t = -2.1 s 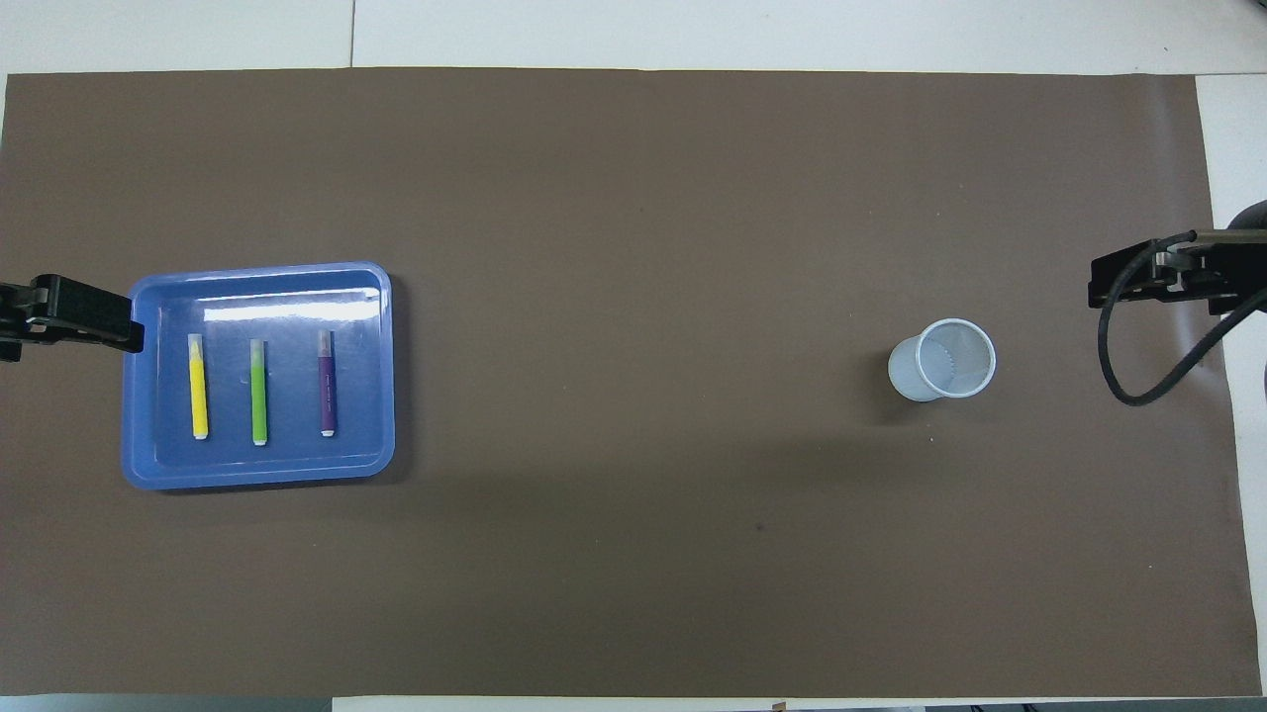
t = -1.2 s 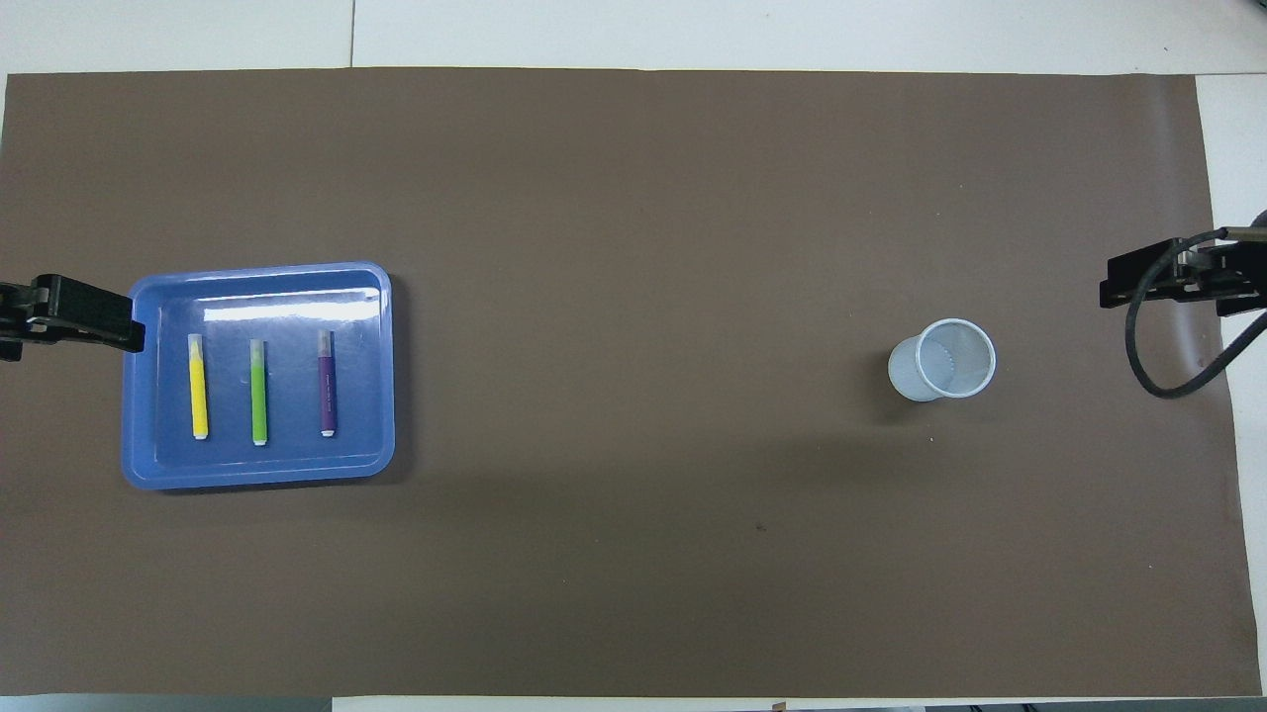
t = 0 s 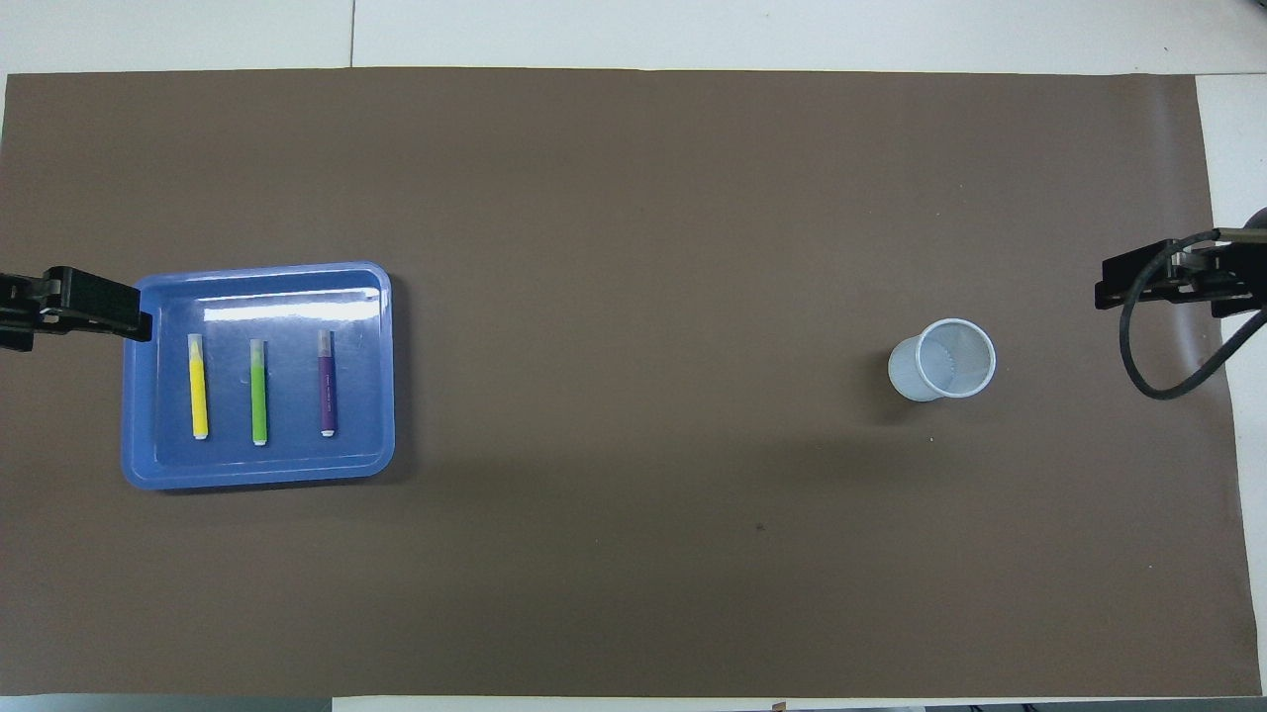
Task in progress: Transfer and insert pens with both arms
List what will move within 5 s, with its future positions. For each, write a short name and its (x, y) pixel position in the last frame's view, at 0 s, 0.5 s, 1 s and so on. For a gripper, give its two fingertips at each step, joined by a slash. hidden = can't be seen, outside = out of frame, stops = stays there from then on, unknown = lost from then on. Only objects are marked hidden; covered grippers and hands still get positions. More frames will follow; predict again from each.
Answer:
yellow pen: (198, 386) (198, 386) (198, 386) (198, 386) (198, 386) (198, 386) (196, 386) (193, 386) (183, 376) (183, 347) (305, 328)
robot's left gripper: (137, 327)/(24, 338) (151, 325)/(57, 332) (174, 317)/(100, 319) (204, 344)/(141, 346) (207, 369)/(153, 371) (210, 377)/(161, 379) (208, 383)/(173, 386) (195, 383)/(184, 384) (188, 376)/(176, 377) (173, 344)/(159, 347) (310, 309)/(298, 318)
robot's right gripper: (1213, 303)/(1105, 296) (1213, 303)/(1105, 296) (1213, 303)/(1105, 296) (1209, 303)/(1100, 296) (1188, 302)/(1080, 298) stops

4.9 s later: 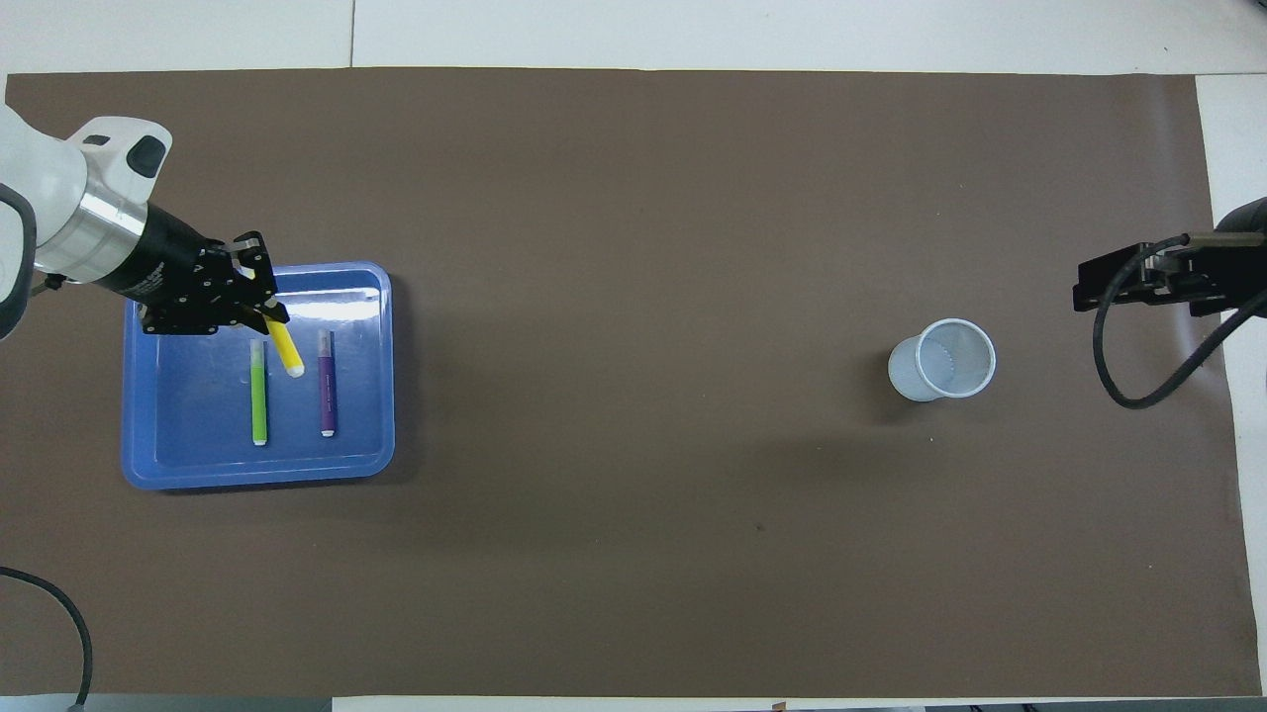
yellow pen: (271, 326) (427, 335) (565, 357) (674, 375) (683, 377) (689, 379) (691, 378) (690, 375) (689, 374) (681, 358) (683, 355)
robot's left gripper: (274, 314)/(261, 322) (426, 320)/(416, 336) (576, 345)/(569, 364) (667, 362)/(666, 382) (674, 361)/(675, 381) (686, 369)/(686, 388) (685, 368)/(686, 387) (685, 364)/(686, 383) (684, 359)/(685, 378) (679, 346)/(681, 366) (691, 337)/(695, 396)
robot's right gripper: (1191, 302)/(1083, 298) (1148, 297)/(1050, 275) (1021, 309)/(953, 232) (903, 328)/(864, 221) (816, 361)/(787, 248) (767, 376)/(738, 262) (746, 389)/(716, 279) (738, 397)/(707, 289) (729, 378)/(709, 307) (721, 362)/(715, 341) (722, 357)/(716, 336)

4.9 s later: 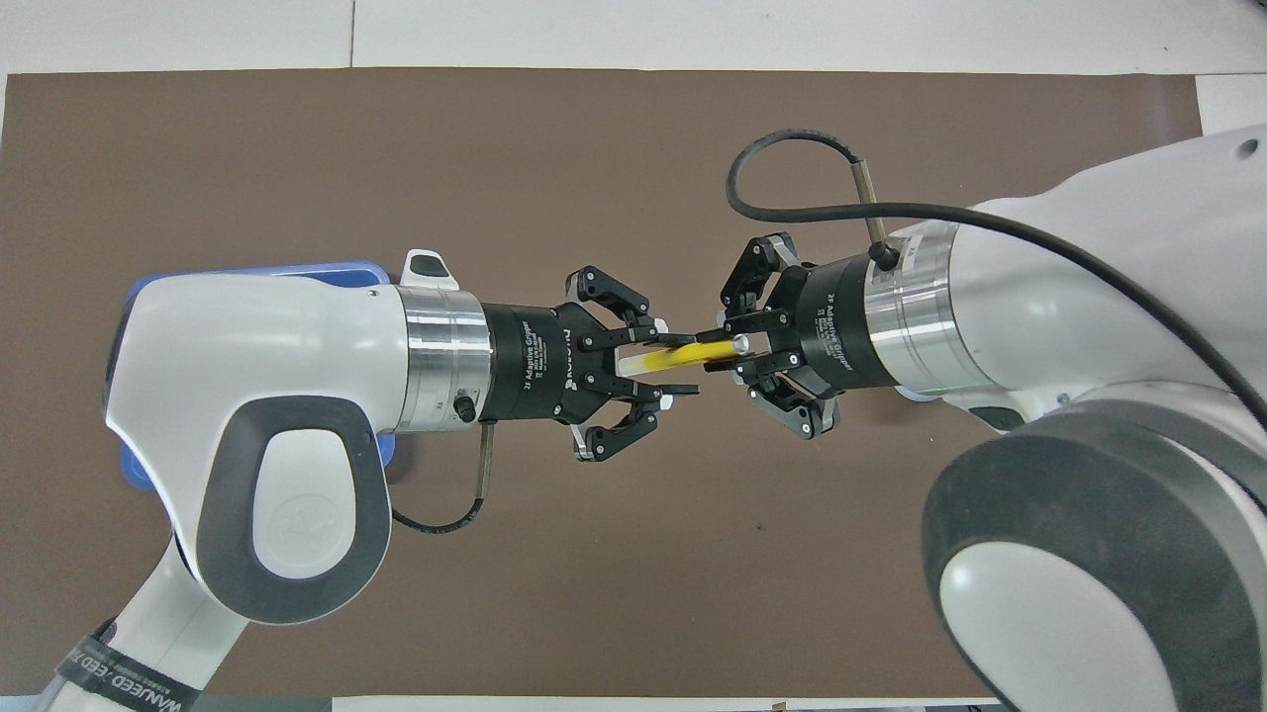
yellow pen: (681, 356) (692, 349) (782, 335) (1003, 369) (1010, 365) (1004, 360) (989, 359) (976, 360) (969, 359) stops
robot's left gripper: (686, 343)/(688, 377) (682, 313)/(689, 425) (679, 310)/(686, 421) (594, 311)/(585, 414) (468, 298)/(435, 388) (325, 299)/(260, 356) (279, 307)/(201, 324) (282, 315)/(209, 318) (282, 337)/(218, 338) (271, 350)/(210, 349) (273, 360)/(221, 359)
robot's right gripper: (722, 359)/(716, 338) (745, 343)/(739, 323) (883, 346)/(871, 331) (1035, 360)/(1019, 352) (1050, 366)/(1034, 360) (1038, 348)/(1022, 343) (1026, 347)/(1011, 343) (1011, 345)/(996, 342) (1000, 344)/(986, 341) (999, 345)/(984, 342) (1019, 349)/(968, 337)

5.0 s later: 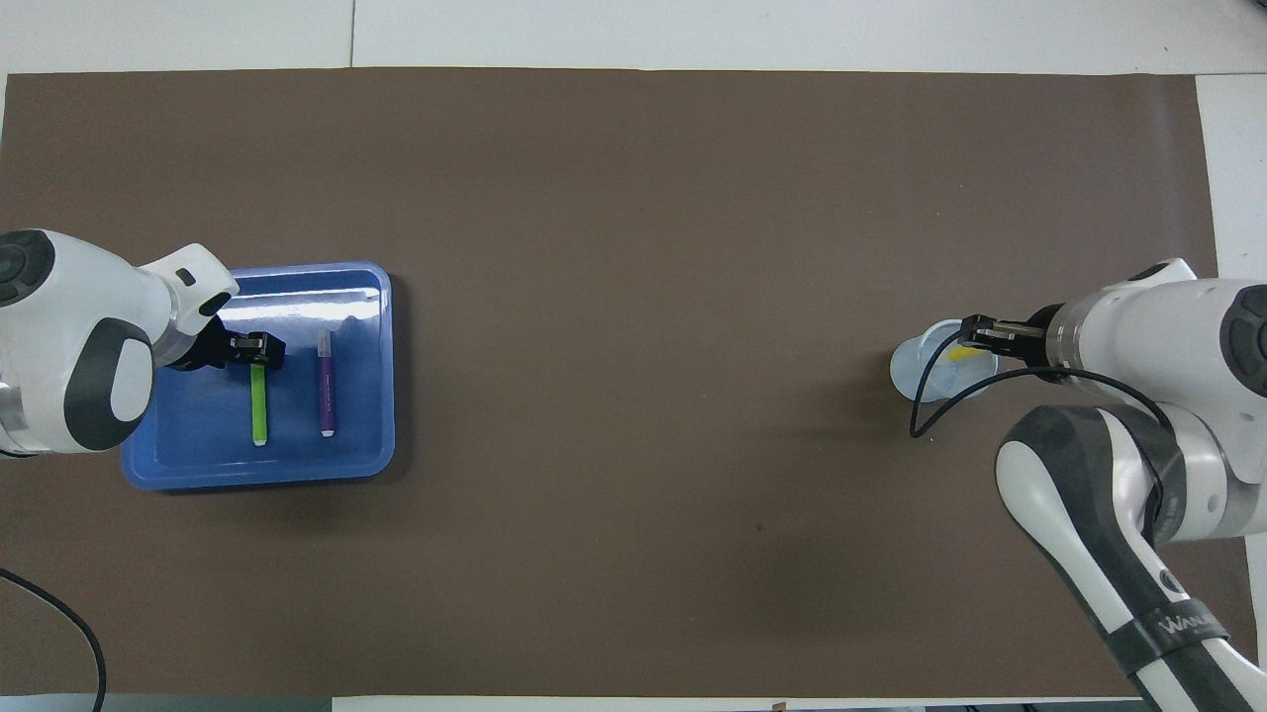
green pen: (257, 392) (257, 392) (251, 392) (243, 390) (243, 370) (331, 336) (437, 314) (510, 308) (612, 340) (652, 359) (678, 367)
robot's left gripper: (273, 359)/(220, 358) (269, 362)/(224, 362) (255, 364)/(242, 364) (252, 364)/(240, 364) (237, 337)/(224, 338) (323, 298)/(312, 308) (438, 289)/(430, 304) (510, 296)/(505, 315) (592, 332)/(588, 352) (640, 363)/(638, 383) (649, 357)/(648, 377)
robot's right gripper: (1017, 349)/(969, 338) (1042, 335)/(964, 318) (1095, 308)/(1005, 292) (1173, 292)/(1066, 288) (1194, 305)/(1084, 303) (1192, 305)/(1082, 306) (1194, 301)/(1085, 302) (1144, 303)/(1041, 303) (936, 311)/(847, 290) (827, 332)/(735, 309) (787, 356)/(692, 340)

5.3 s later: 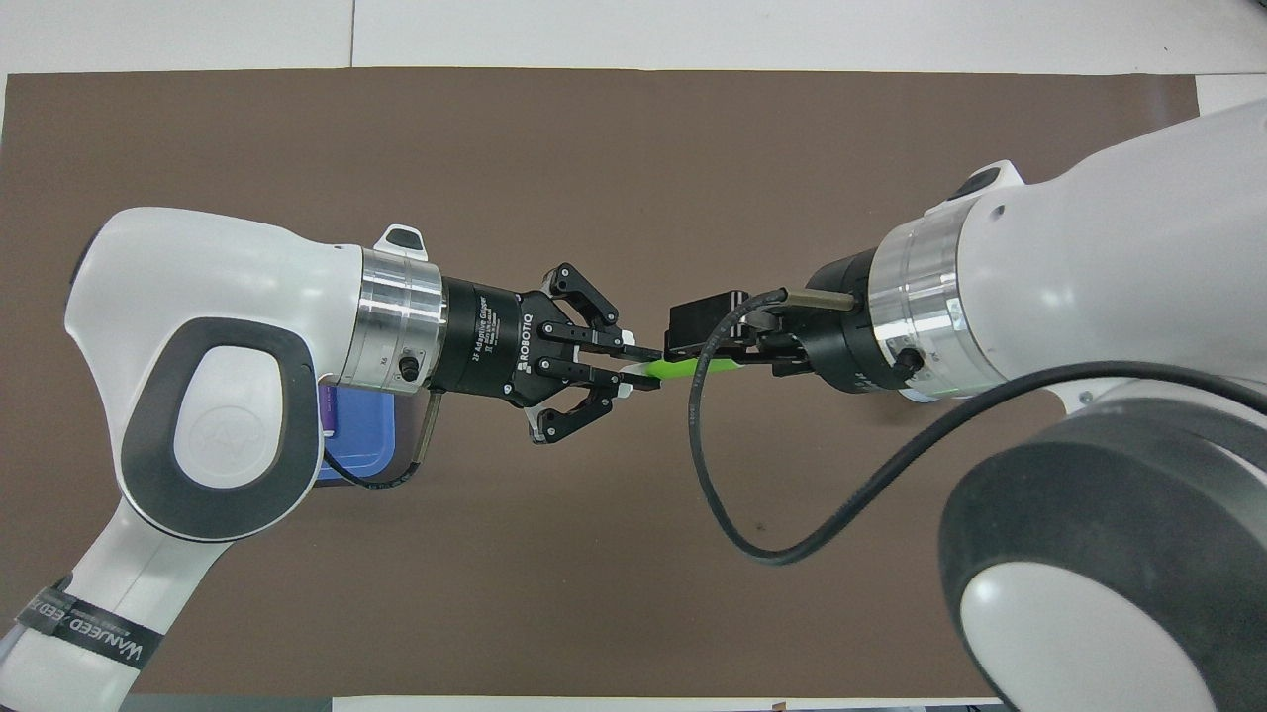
green pen: (685, 366) (685, 358) (691, 354) (709, 349) (769, 341) (933, 325) (981, 341) (966, 357) (952, 372) (944, 378) (941, 381)
robot's left gripper: (654, 357)/(653, 376) (654, 349)/(654, 369) (657, 349)/(657, 369) (648, 307)/(649, 399) (551, 299)/(541, 399) (425, 315)/(392, 401) (343, 328)/(276, 383) (332, 306)/(256, 315) (346, 316)/(278, 306) (348, 332)/(283, 322) (346, 347)/(282, 344)
robot's right gripper: (775, 353)/(680, 339) (745, 347)/(694, 339) (724, 346)/(704, 343) (751, 337)/(731, 334) (852, 324)/(833, 322) (1002, 316)/(985, 316) (1009, 335)/(992, 335) (985, 356)/(969, 357) (971, 369)/(956, 369) (963, 375)/(948, 376) (962, 378)/(945, 378)

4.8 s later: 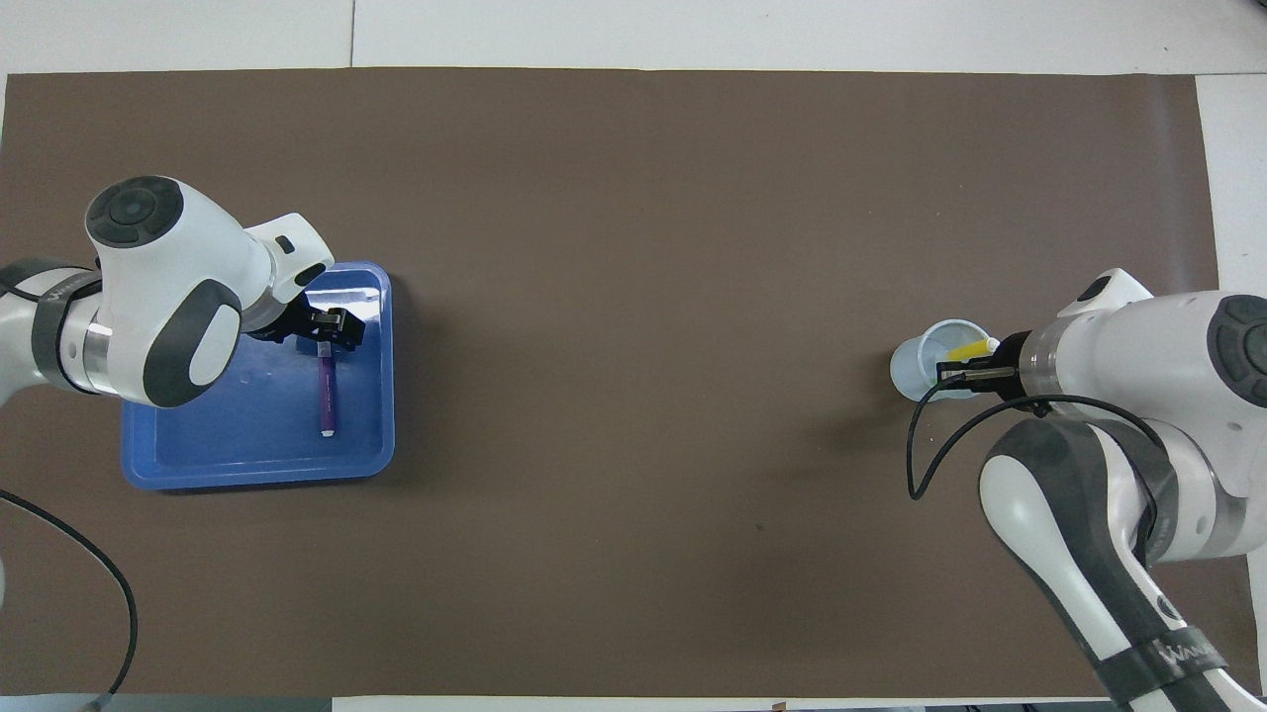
purple pen: (327, 382) (327, 382) (327, 382) (323, 382) (328, 372) (341, 356) (354, 339) (437, 330) (522, 323) (665, 313) (695, 311)
robot's left gripper: (348, 344)/(281, 340) (344, 354)/(286, 352) (347, 359)/(302, 359) (331, 359)/(318, 359) (319, 357)/(307, 357) (318, 327)/(306, 330) (343, 311)/(332, 320) (426, 302)/(420, 317) (530, 315)/(525, 331) (646, 309)/(646, 327) (674, 312)/(676, 329)
robot's right gripper: (962, 377)/(947, 378) (977, 376)/(933, 379) (1006, 356)/(929, 361) (1092, 318)/(1003, 322) (1240, 291)/(1131, 291) (1261, 304)/(1148, 304) (1243, 306)/(1129, 303) (1216, 307)/(1102, 304) (1118, 294)/(1020, 283) (926, 313)/(830, 293) (830, 341)/(734, 324)

